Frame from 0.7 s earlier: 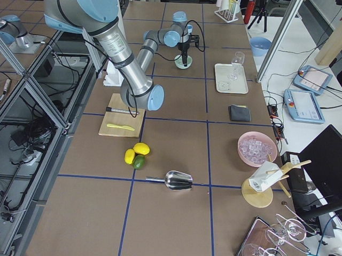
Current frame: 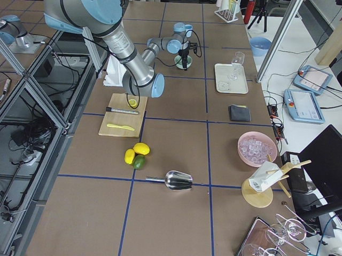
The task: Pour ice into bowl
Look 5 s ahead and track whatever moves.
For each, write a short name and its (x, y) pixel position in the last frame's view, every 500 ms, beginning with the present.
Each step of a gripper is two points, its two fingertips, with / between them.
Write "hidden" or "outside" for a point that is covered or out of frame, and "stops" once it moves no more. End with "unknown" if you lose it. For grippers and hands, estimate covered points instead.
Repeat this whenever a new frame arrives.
small light green bowl: (183, 62) (186, 61) (189, 60) (192, 60) (193, 83) (194, 107) (193, 122) (190, 126) (187, 131) stops
robot's left gripper: outside outside outside outside outside outside outside outside outside outside outside/(187, 2)
robot's right gripper: (186, 63)/(186, 71) (186, 66)/(185, 69) (185, 64)/(185, 64) (192, 66)/(192, 67) (201, 89)/(201, 89) (198, 119)/(198, 119) (193, 138)/(193, 139) (190, 140)/(190, 143) (200, 139)/(203, 152) (213, 155)/(218, 172) (196, 170)/(198, 189)

